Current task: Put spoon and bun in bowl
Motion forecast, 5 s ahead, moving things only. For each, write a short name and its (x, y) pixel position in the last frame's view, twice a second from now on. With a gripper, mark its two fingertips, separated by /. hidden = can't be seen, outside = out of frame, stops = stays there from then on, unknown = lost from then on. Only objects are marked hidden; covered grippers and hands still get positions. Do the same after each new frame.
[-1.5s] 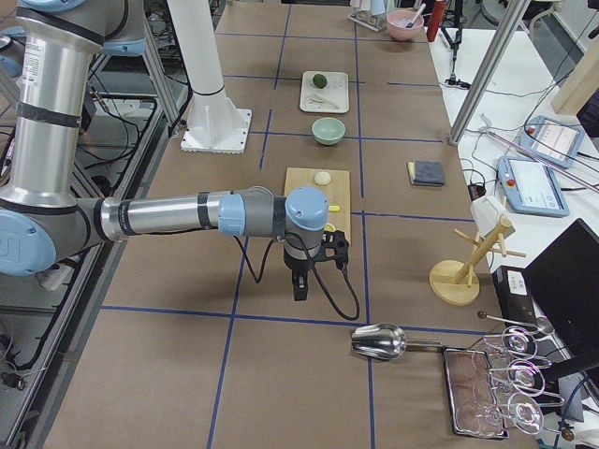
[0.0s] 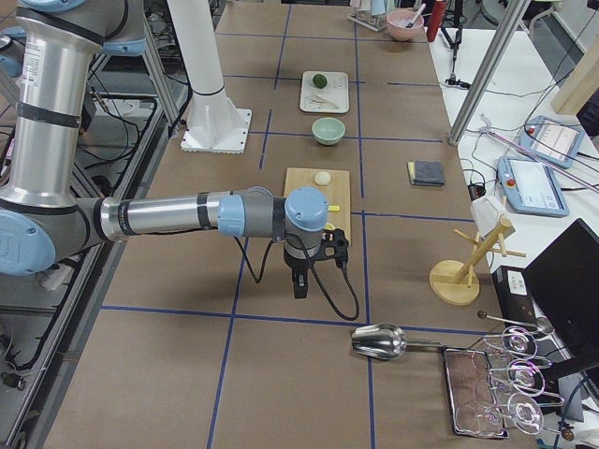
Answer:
white spoon: (321, 100) (321, 100) (321, 100) (321, 100) (321, 100) (321, 100) (322, 101) (326, 106) (332, 114) (338, 121) (339, 126)
robot's left gripper: outside/(326, 3) (334, 21)/(325, 23) (335, 60)/(325, 64) (331, 89)/(320, 97) (332, 95)/(321, 103) (329, 99)/(318, 106) (323, 104)/(322, 104) (326, 102)/(325, 103) (332, 108)/(331, 109) (337, 121)/(337, 122) (339, 121)/(337, 124)
robot's right gripper: (296, 261)/(298, 292) (297, 257)/(299, 288) (297, 244)/(298, 276) (297, 238)/(299, 269) (296, 236)/(299, 267) (296, 235)/(297, 266) (296, 235)/(297, 266) (297, 221)/(298, 251) (299, 201)/(302, 229) (305, 184)/(305, 209) (307, 172)/(305, 195)

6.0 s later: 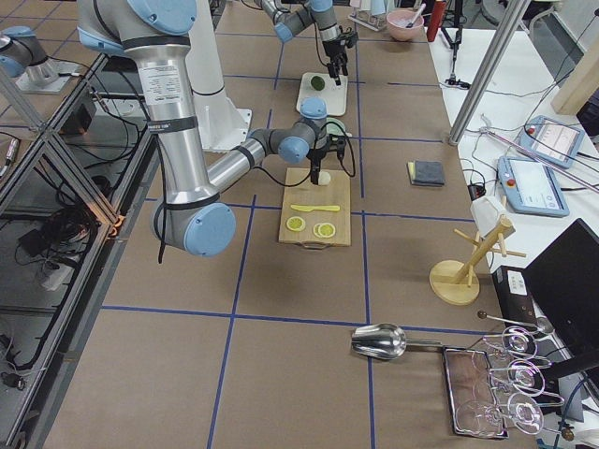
white bun: (323, 178) (323, 178) (323, 178) (324, 177) (329, 165) (329, 140) (328, 126) (325, 128) stops
robot's left gripper: (345, 76)/(339, 85) (345, 72)/(338, 82) (345, 72)/(338, 82) (345, 73)/(338, 83) (345, 72)/(338, 82) (343, 66)/(336, 75) (345, 59)/(337, 69) (347, 60)/(339, 69) (354, 49)/(346, 59) (360, 9)/(352, 19) outside/(345, 0)
robot's right gripper: (318, 165)/(315, 183) (317, 166)/(315, 184) (319, 170)/(317, 185) (320, 172)/(320, 182) (325, 164)/(325, 167) (331, 134)/(331, 136) (326, 122)/(326, 124) (323, 117)/(321, 125) (333, 117)/(327, 136) (339, 139)/(332, 160) (340, 190)/(336, 215)

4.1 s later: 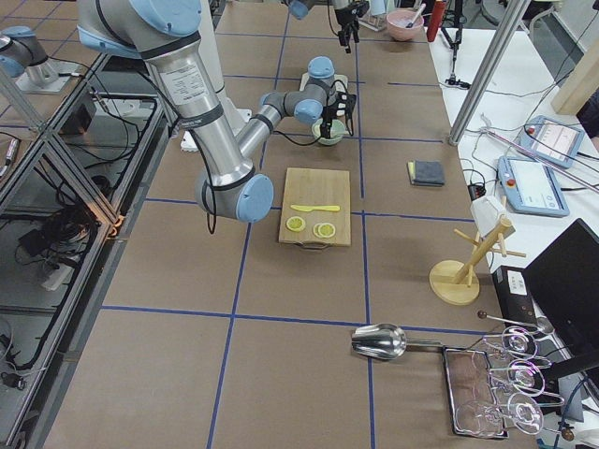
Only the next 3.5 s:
robot's left gripper: (356, 43)/(348, 53) (360, 3)/(352, 13) outside/(343, 0) outside/(338, 2) outside outside/(331, 0) outside/(327, 4) outside/(327, 4)
robot's right gripper: (334, 120)/(328, 138) (340, 145)/(333, 167) (339, 198)/(335, 223) (331, 232)/(332, 260) (319, 253)/(322, 282) (317, 249)/(320, 279) (317, 245)/(320, 275) (320, 244)/(322, 274)

